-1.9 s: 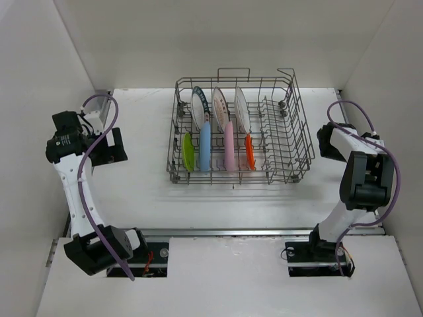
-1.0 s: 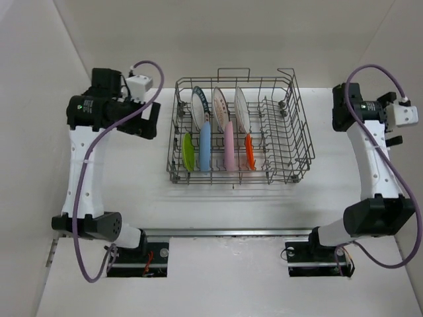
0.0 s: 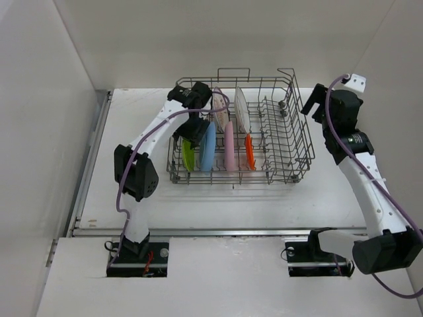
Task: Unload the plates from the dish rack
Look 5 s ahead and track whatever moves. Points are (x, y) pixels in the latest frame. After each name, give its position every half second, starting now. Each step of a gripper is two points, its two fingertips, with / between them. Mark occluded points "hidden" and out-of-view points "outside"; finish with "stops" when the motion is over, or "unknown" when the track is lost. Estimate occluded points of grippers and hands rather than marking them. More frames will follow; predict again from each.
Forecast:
green plate: (188, 152) (187, 146) (186, 140) (180, 132) (167, 121) (143, 127) (135, 145) (138, 152) (136, 155) (135, 157) (134, 159)
orange plate: (250, 152) (250, 152) (250, 152) (250, 152) (250, 152) (250, 152) (250, 152) (251, 151) (253, 141) (243, 136) (232, 132)
robot's left gripper: (179, 141)/(192, 148) (183, 146)/(186, 147) (183, 132)/(186, 134) (176, 123)/(179, 124) (166, 117)/(169, 118) (118, 109)/(121, 108) (129, 148)/(131, 147) (129, 151)/(131, 150) (125, 158)/(131, 155) (119, 161)/(128, 157) (115, 165)/(127, 160)
robot's right gripper: (309, 101)/(334, 110) (301, 108)/(324, 116) (298, 111)/(321, 117) (297, 102)/(321, 107) (282, 102)/(307, 102) (251, 122)/(264, 117) (244, 143)/(255, 139) (246, 150)/(248, 150) (248, 143)/(250, 143) (258, 122)/(260, 121) (239, 128)/(240, 127)

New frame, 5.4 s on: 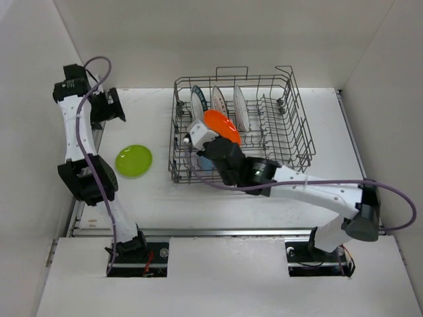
orange plate: (222, 129) (200, 136) (199, 137) (203, 135) (202, 136) (199, 137) (194, 137) (187, 134) (179, 128) (167, 120) (138, 133)
robot's left gripper: (104, 128)/(126, 120) (161, 121)/(180, 120) (170, 122)/(187, 123) (159, 107)/(180, 106) (176, 112)/(193, 111) (190, 127)/(194, 128) (188, 129)/(190, 129) (181, 128)/(182, 127) (175, 125)/(177, 124) (166, 116)/(167, 116) (118, 120)/(120, 119)
robot's right gripper: (215, 135)/(217, 134) (192, 144)/(193, 143) (191, 146)/(192, 144) (197, 140)/(198, 139) (196, 140)/(197, 139) (192, 141)/(194, 140) (188, 145)/(195, 138) (185, 148)/(200, 134) (178, 147)/(199, 129) (197, 122)/(220, 111) (215, 112)/(237, 109)

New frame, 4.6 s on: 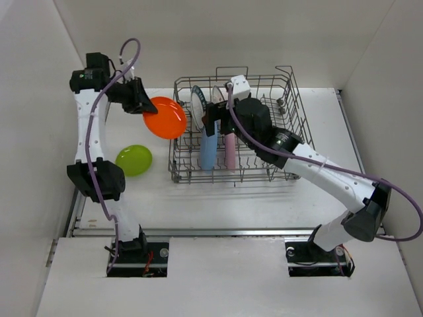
orange plate: (165, 118) (130, 137) (129, 152) (130, 162) (137, 161) stops
pink plate: (230, 145) (230, 145) (230, 145) (230, 145) (230, 145) (231, 143) (234, 132) (245, 118) (286, 100) (361, 78) (337, 146)
robot's left gripper: (156, 111)/(157, 111) (120, 135)/(122, 134) (119, 149)/(121, 148) (119, 164)/(125, 161) (117, 165)/(133, 160) (114, 159)/(133, 153) (119, 136)/(140, 134) (164, 129)/(183, 132) (175, 142)/(182, 143) (177, 140)/(180, 141) (175, 133)/(177, 133)
robot's right gripper: (203, 117)/(227, 110) (216, 115)/(238, 113) (219, 126)/(241, 124) (219, 134)/(240, 132) (222, 138)/(235, 137) (225, 138)/(227, 138) (232, 134)/(235, 134) (242, 107)/(244, 107) (260, 94)/(263, 94) (336, 81)/(339, 83) (330, 129)/(332, 130)

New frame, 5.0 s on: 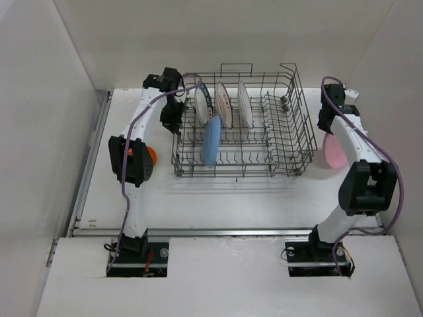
pink plate: (336, 148) (334, 157) (329, 159) stops
blue plate: (211, 141) (210, 141) (210, 141) (210, 141) (206, 135) (203, 129) (198, 117) (197, 114) (196, 110) (207, 110) (212, 109)
robot's left gripper: (175, 133)/(177, 133) (166, 124)/(181, 127) (196, 117)/(217, 131) (202, 125)/(221, 142) (203, 127)/(207, 129) (201, 119)/(205, 122) (193, 103)/(196, 105) (192, 103)/(196, 104) (188, 96)/(192, 98) (195, 104)/(198, 104) (202, 104)/(204, 104)
robot's right gripper: (330, 129)/(332, 130) (322, 140)/(326, 142) (309, 143)/(323, 150) (329, 126)/(343, 138) (320, 107)/(336, 116) (298, 111)/(315, 117) (294, 111)/(311, 117) (286, 108)/(303, 112) (261, 114)/(277, 114) (239, 111)/(250, 110) (234, 109)/(234, 109)

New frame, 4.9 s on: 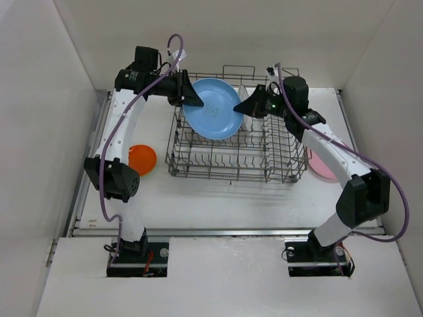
blue plate: (212, 109) (214, 108) (220, 104) (242, 101) (297, 98) (334, 102) (341, 134) (332, 153) (332, 155) stops
robot's left gripper: (202, 105)/(204, 104) (191, 107)/(204, 103) (175, 101)/(197, 98) (189, 97)/(211, 99) (184, 102)/(205, 104) (174, 99)/(199, 102) (170, 103)/(195, 106) (172, 105)/(197, 108) (190, 103)/(214, 109) (184, 99)/(204, 103) (196, 111)/(199, 111)
robot's right gripper: (234, 109)/(234, 109) (236, 107)/(236, 107) (245, 105)/(245, 105) (273, 101)/(273, 101) (316, 109)/(316, 109) (361, 116)/(361, 116) (353, 156)/(353, 156) (345, 159)/(348, 171) (348, 149)/(352, 161) (322, 122)/(334, 133) (301, 117)/(315, 123)

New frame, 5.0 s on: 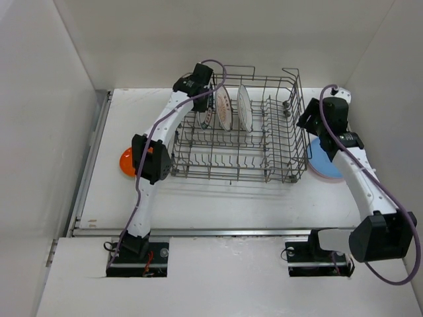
white plate with dark green lettered rim: (206, 104) (199, 89) (186, 69) (153, 78) (149, 94) (150, 108) (153, 112) stops
white plate with thin dark outline: (245, 108) (244, 104) (245, 102) (248, 102) (249, 102) (249, 102) (249, 102) hidden (244, 70) (199, 130) (196, 130)
robot's left gripper: (197, 110)/(199, 111) (190, 95)/(193, 95) (174, 77)/(178, 77) (135, 89)/(138, 87) (144, 107)/(146, 105) (142, 120)/(147, 114) (138, 130)/(146, 121) (125, 123)/(137, 112) (129, 104)/(147, 92) (154, 103)/(171, 95) (176, 122)/(182, 122)
robot's right gripper: (300, 117)/(315, 124) (298, 117)/(309, 121) (299, 114)/(304, 116) (306, 111)/(308, 111) (279, 84)/(299, 84) (242, 90)/(255, 90) (242, 99)/(249, 100) (242, 100)/(243, 100) (228, 90)/(229, 90) (194, 146)/(195, 146) (193, 146)/(193, 146)

